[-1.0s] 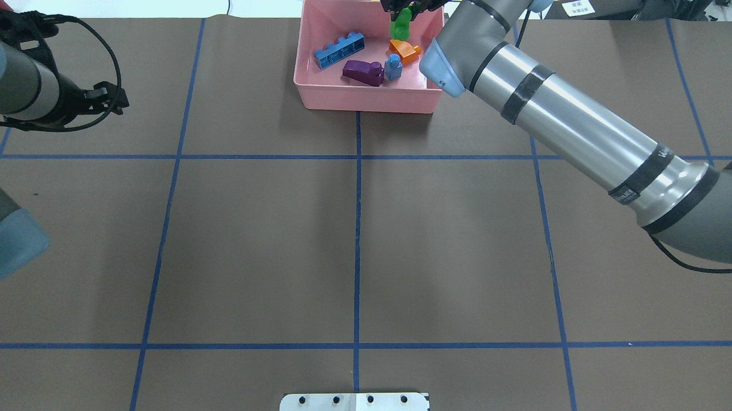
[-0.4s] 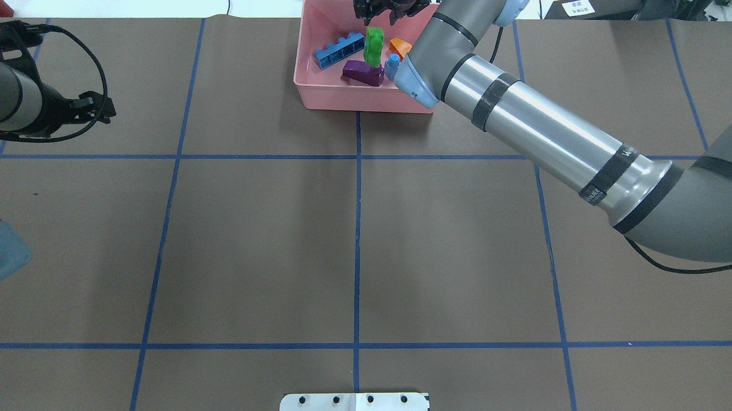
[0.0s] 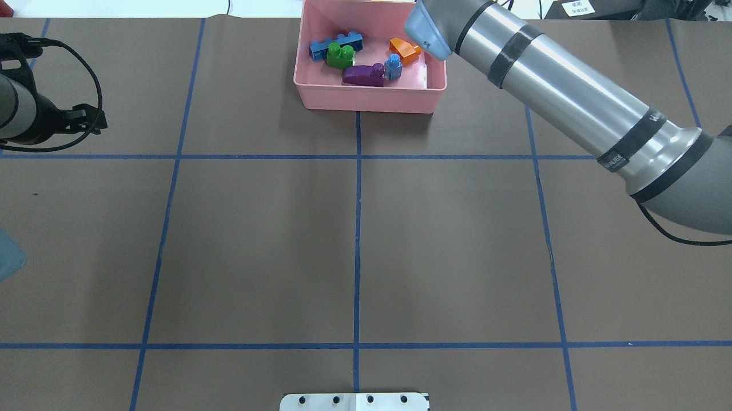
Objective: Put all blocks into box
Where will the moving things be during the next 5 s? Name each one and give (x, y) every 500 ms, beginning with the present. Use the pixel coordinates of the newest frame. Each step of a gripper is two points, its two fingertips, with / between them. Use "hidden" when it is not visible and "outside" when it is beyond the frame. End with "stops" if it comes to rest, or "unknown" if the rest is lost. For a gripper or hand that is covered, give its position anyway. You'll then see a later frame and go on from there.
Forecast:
robot's left gripper: (38, 136)/(96, 128) (26, 132)/(85, 124) outside/(34, 112) outside/(8, 105) outside outside outside outside outside outside outside
robot's right gripper: outside outside (607, 30)/(646, 26) (687, 89)/(724, 85) (709, 116)/outside outside outside outside outside outside outside

